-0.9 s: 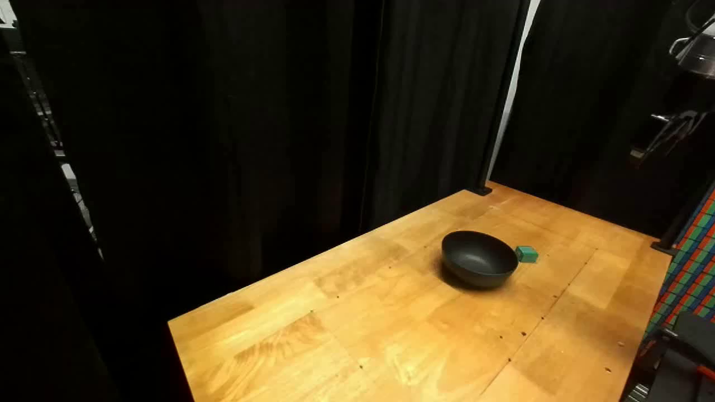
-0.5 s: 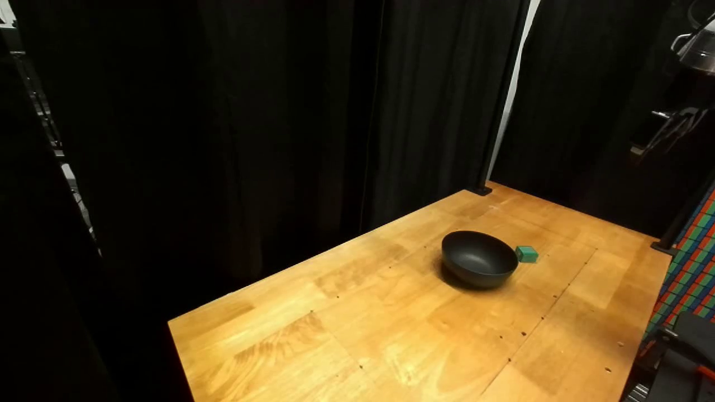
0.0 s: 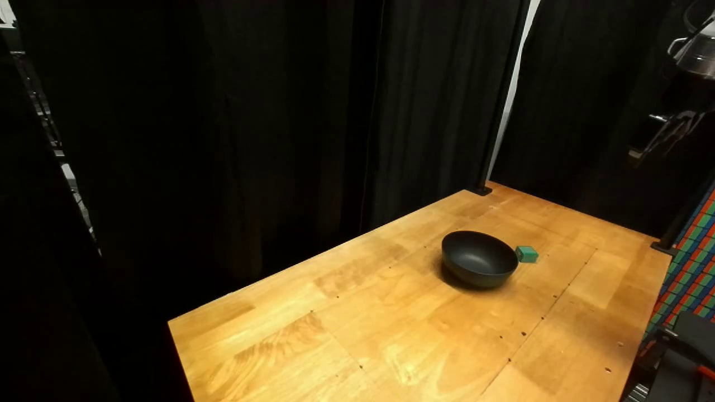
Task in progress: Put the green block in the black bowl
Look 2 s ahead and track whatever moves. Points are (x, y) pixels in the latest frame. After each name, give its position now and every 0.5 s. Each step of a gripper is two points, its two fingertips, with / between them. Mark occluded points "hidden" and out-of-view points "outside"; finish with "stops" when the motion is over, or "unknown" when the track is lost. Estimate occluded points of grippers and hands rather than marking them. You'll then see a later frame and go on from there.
black robot gripper: (630, 163)/(659, 155) (581, 198)/(614, 190) (533, 234)/(564, 223) (518, 251)/(548, 240) (509, 257)/(535, 247)

